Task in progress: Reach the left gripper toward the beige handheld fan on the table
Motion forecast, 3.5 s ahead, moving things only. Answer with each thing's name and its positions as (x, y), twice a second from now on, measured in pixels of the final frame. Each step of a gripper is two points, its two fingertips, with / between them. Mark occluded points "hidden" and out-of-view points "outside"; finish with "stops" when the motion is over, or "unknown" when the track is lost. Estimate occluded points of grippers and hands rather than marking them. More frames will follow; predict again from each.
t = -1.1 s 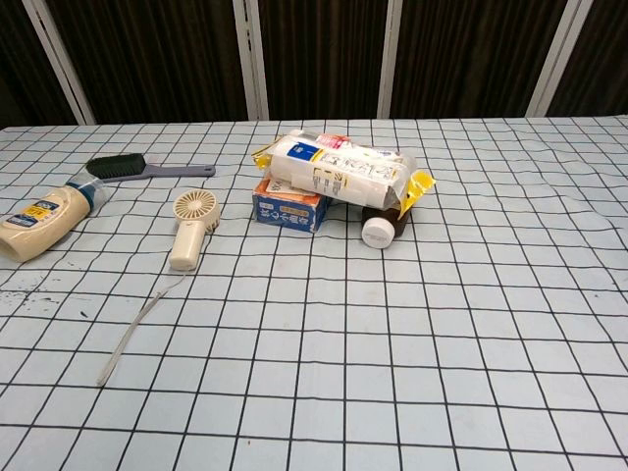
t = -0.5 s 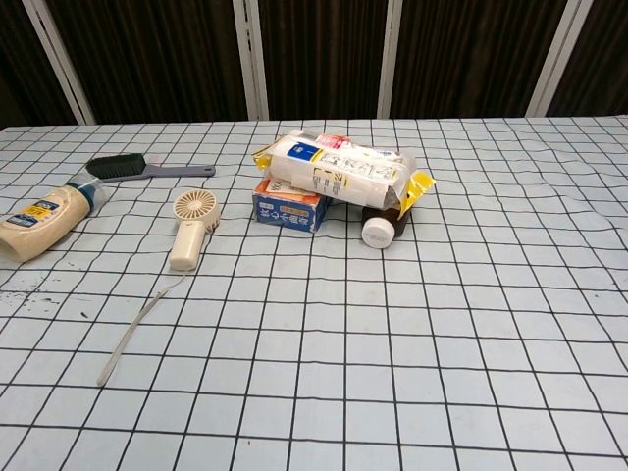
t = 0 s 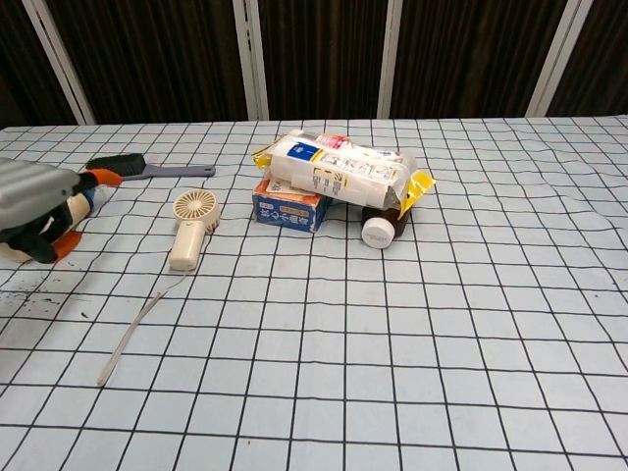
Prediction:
left gripper: (121, 181)/(80, 235) (173, 203)/(134, 254) (187, 213)/(148, 262) (185, 213)/(147, 262) (191, 219)/(154, 270) (190, 218)/(152, 272) (187, 203)/(151, 256) (125, 157)/(90, 251)

